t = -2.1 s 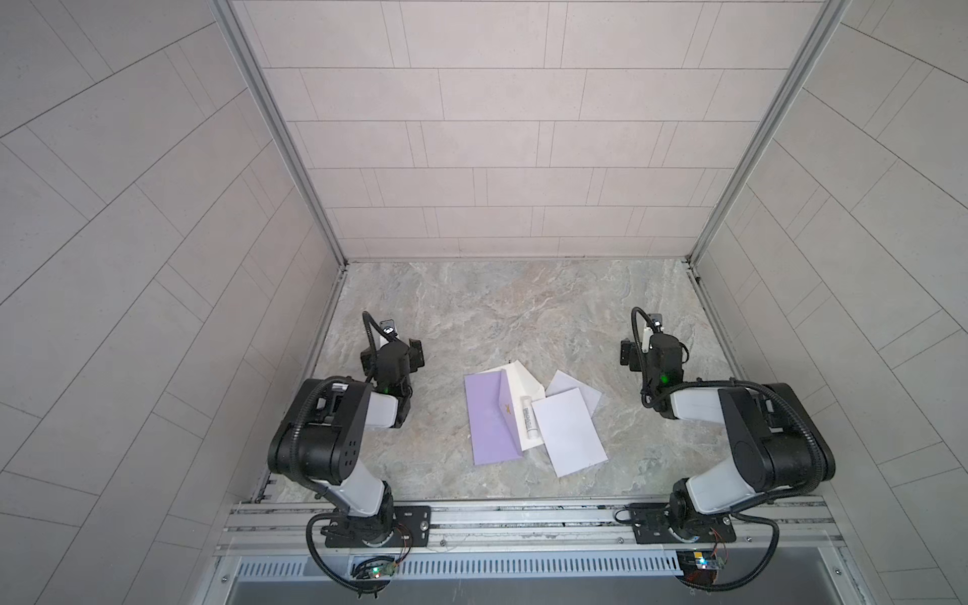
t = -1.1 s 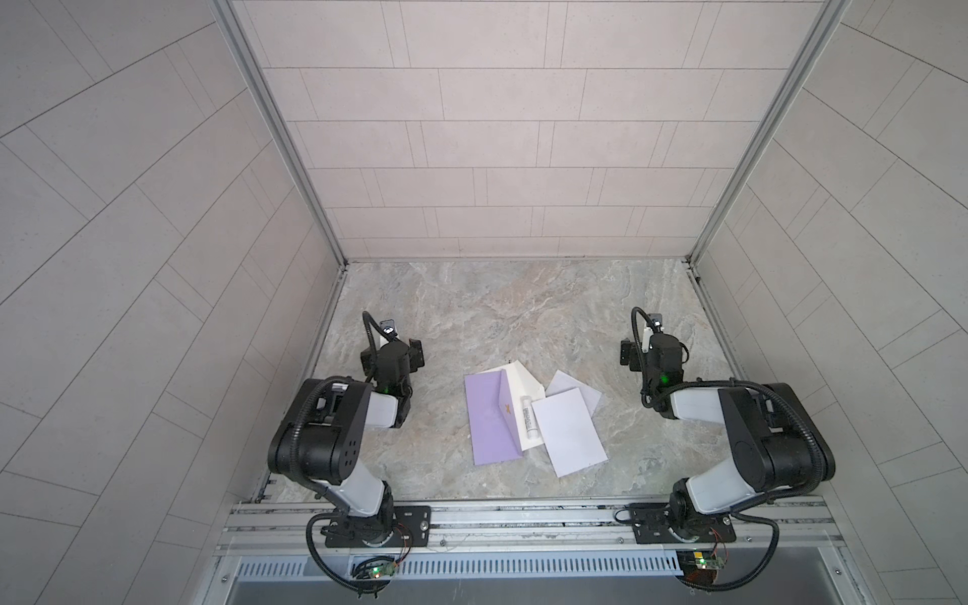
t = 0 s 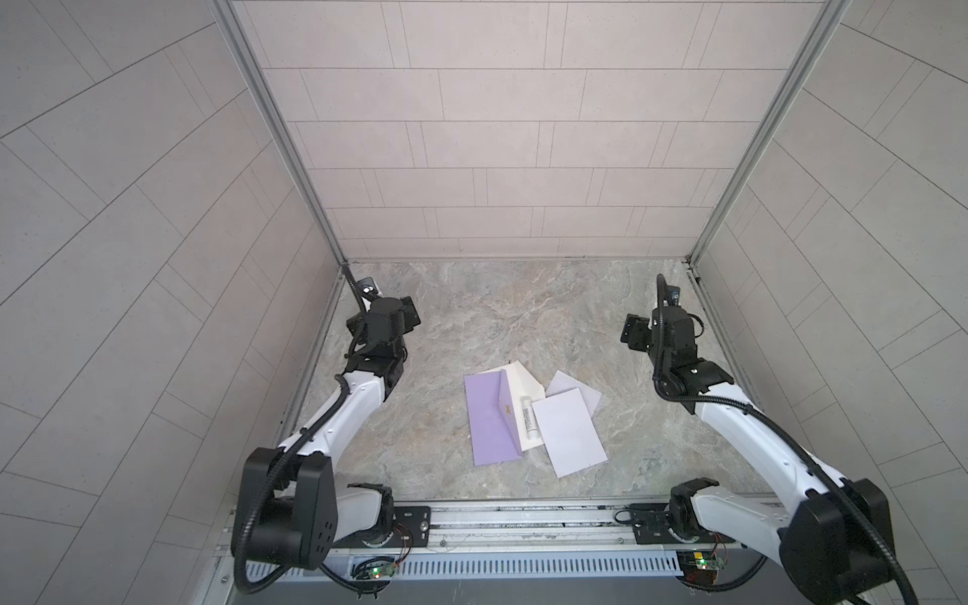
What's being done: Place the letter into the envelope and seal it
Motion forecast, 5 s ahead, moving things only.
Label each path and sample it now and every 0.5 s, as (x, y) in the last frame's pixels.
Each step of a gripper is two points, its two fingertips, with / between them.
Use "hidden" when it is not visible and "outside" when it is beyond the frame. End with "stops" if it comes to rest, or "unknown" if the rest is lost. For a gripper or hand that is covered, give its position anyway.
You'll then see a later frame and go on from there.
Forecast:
left gripper: (360, 331)/(414, 318) (448, 376)/(473, 367) (486, 407)/(498, 393) (505, 416)/(516, 402) (525, 415)/(537, 402) (544, 415)/(557, 402) (551, 416)/(565, 403) (549, 419)/(563, 405) (557, 410)/(569, 398) stops
right gripper: (625, 336)/(672, 345) (561, 389)/(578, 405) (535, 403)/(546, 423) (545, 410)/(556, 430) (561, 426)/(573, 441) (577, 441)/(591, 452) (578, 445)/(593, 453) (569, 440)/(585, 448) (576, 430)/(590, 436) stops

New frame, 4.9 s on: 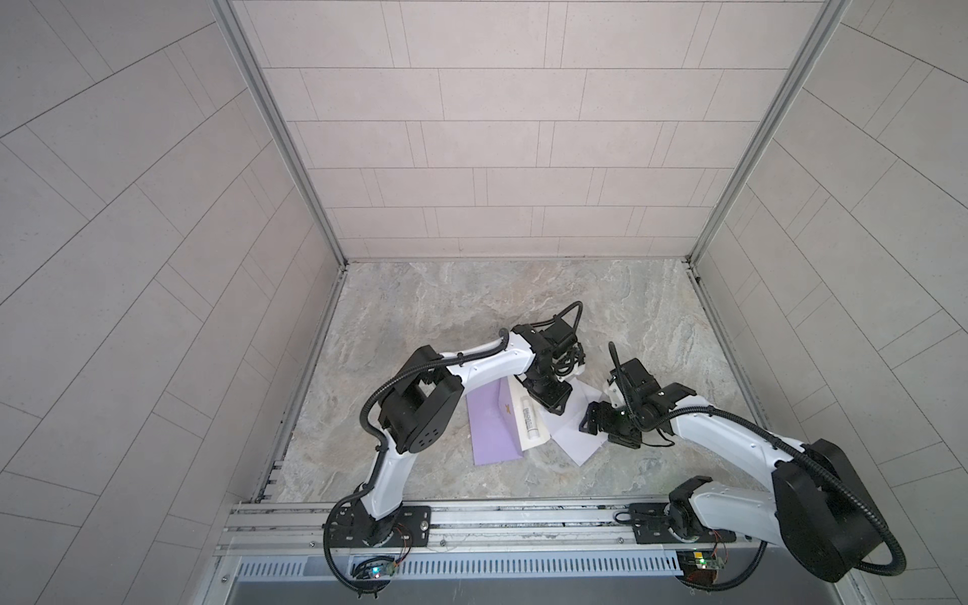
white letter: (579, 422) (581, 411) (579, 380) (586, 378) (589, 375) (584, 372) (578, 372) (575, 375) (573, 377) stops
left gripper: (557, 413)/(567, 401) (557, 398)/(569, 386) (558, 381)/(566, 375) (567, 381)/(571, 375) (570, 379)/(574, 374) (565, 377)/(569, 373) (572, 381)/(575, 377) (570, 386)/(574, 380) (568, 391)/(574, 384) stops
right gripper: (579, 428)/(593, 434) (602, 418)/(613, 426) (608, 381)/(614, 387) (604, 368)/(609, 374) (598, 367)/(604, 373) (590, 364)/(595, 370) (572, 358)/(575, 363) (572, 357)/(575, 362) (572, 356)/(575, 360) (576, 359)/(579, 364) (582, 361)/(585, 368)

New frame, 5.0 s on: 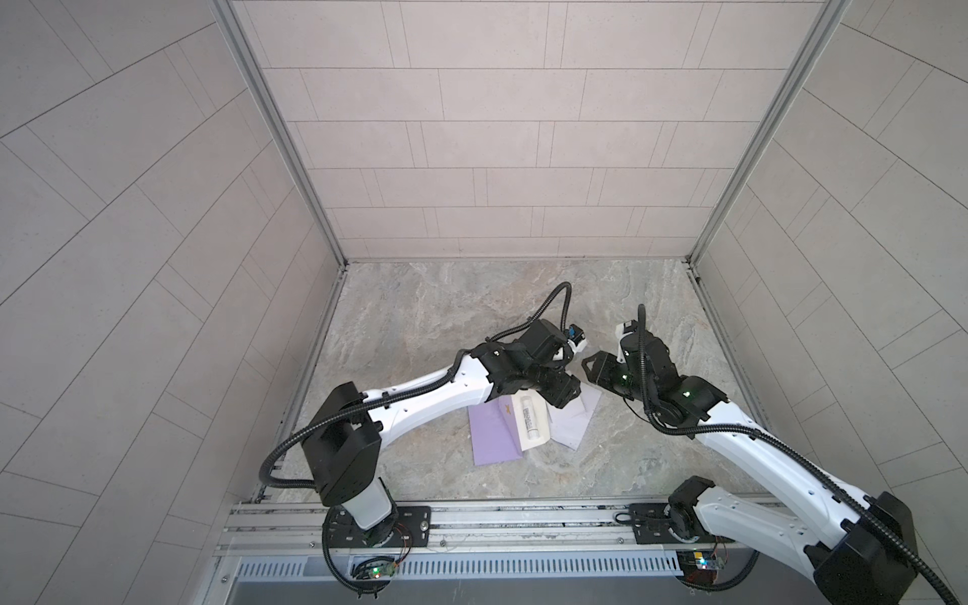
right gripper: (582, 361)/(585, 368) (573, 395)/(579, 402) (567, 398)/(573, 402) (566, 398)/(572, 402) (566, 398)/(572, 402) (567, 398)/(573, 402) (567, 399)/(573, 404) (566, 401)/(572, 407) (567, 399)/(573, 406) (565, 401)/(571, 407) (581, 384)/(586, 390)

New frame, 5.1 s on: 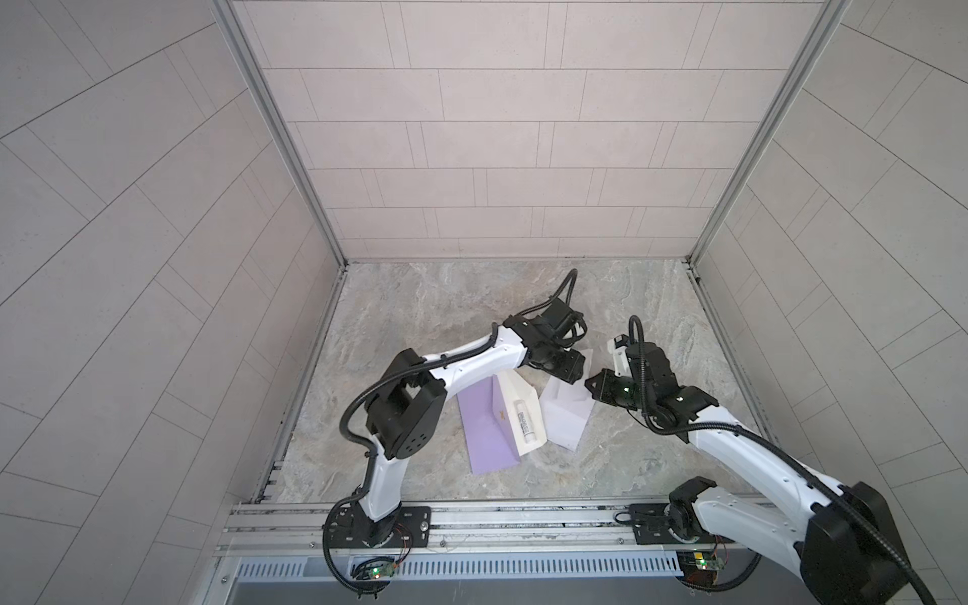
white letter: (573, 378) (580, 358) (578, 348) (581, 346) (582, 343) (558, 369) (521, 399) (496, 416) (507, 414) (517, 413) (519, 414)
left gripper: (573, 383)/(579, 375) (571, 365)/(574, 360) (579, 349)/(581, 346) (576, 348)/(578, 344) (570, 346)/(572, 341) (501, 342)/(510, 330) (469, 381)/(480, 369) (456, 409)/(467, 402) (461, 405)/(471, 402) stops
right gripper: (584, 381)/(588, 387) (590, 364)/(594, 369) (587, 355)/(590, 360) (584, 352)/(587, 357) (581, 354)/(584, 359) (559, 378)/(562, 384) (527, 405)/(530, 410) (501, 417)/(505, 423) (504, 411)/(509, 418) (511, 413)/(516, 420) (516, 420)/(522, 428)

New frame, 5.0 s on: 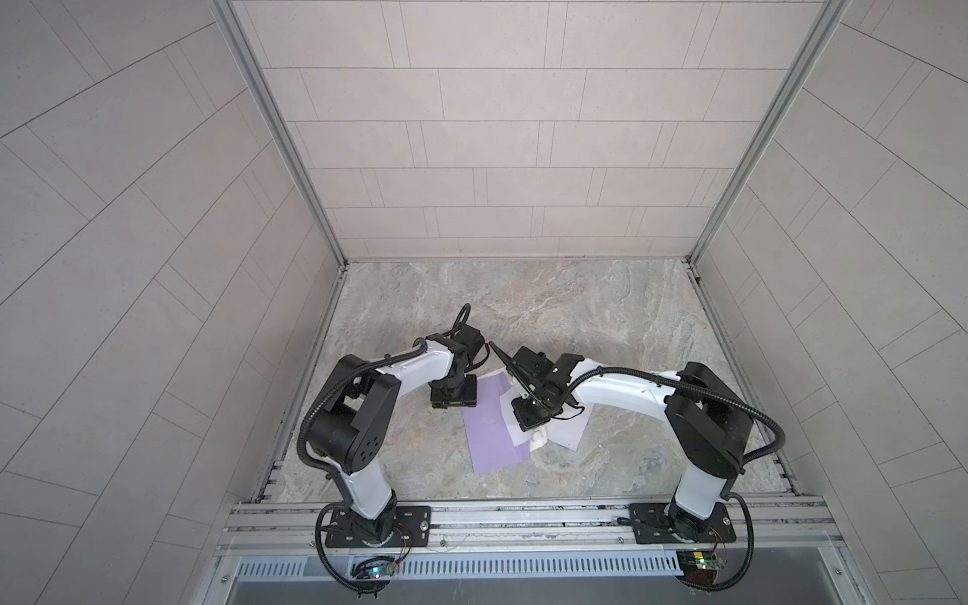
white letter: (519, 414) (517, 411) (516, 408) (516, 406) (517, 405) (518, 402) (516, 398) (515, 399) (513, 401) (508, 401) (503, 402)
right gripper: (516, 420)/(522, 428) (508, 420)/(514, 427) (505, 417)/(511, 423) (504, 414)/(510, 420) (507, 414)/(513, 420) (507, 409)/(513, 415) (502, 405)/(508, 411) (502, 403)/(508, 409) (503, 405)/(509, 411) (500, 408)/(506, 414) (496, 408)/(502, 414)

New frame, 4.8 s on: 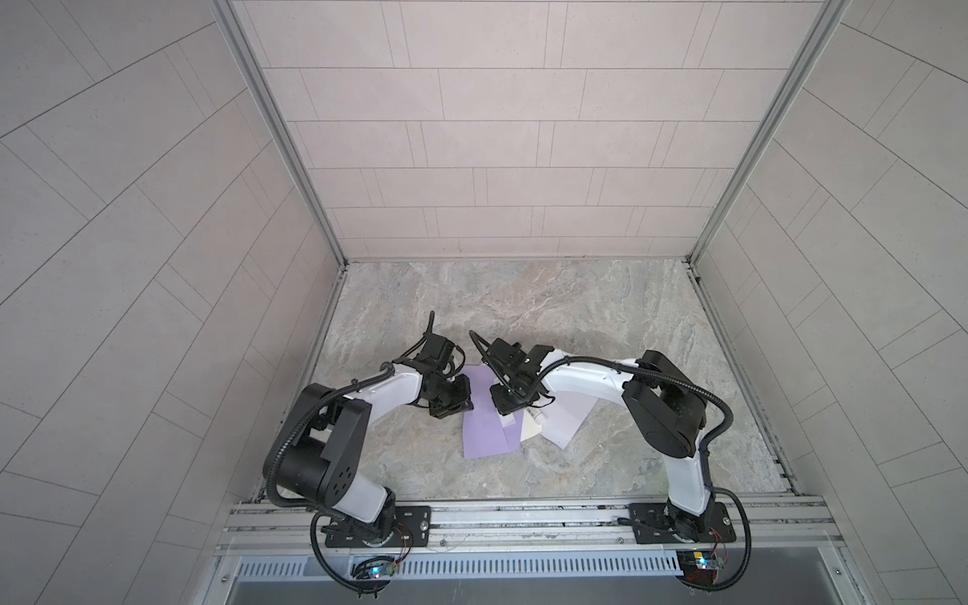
white letter: (505, 402) (501, 402) (491, 405) (486, 404) (486, 404) (489, 402) (489, 402) hidden hidden hidden hidden
left gripper: (467, 410)/(473, 407) (473, 404)/(481, 399) (472, 392)/(481, 385) (469, 388)/(478, 380) (466, 389)/(475, 381) (466, 390)/(475, 386) (466, 392)/(473, 387) (460, 394)/(469, 389) (455, 397)/(465, 391) (451, 390)/(462, 382) (456, 382)/(468, 373)
right gripper: (498, 408)/(504, 414) (495, 408)/(501, 414) (484, 408)/(490, 414) (477, 405)/(483, 411) (478, 404)/(484, 410) (487, 408)/(493, 414) (486, 401)/(492, 405) (496, 398)/(502, 405) (506, 395)/(513, 404) (513, 403)/(521, 414) (509, 413)/(518, 423)

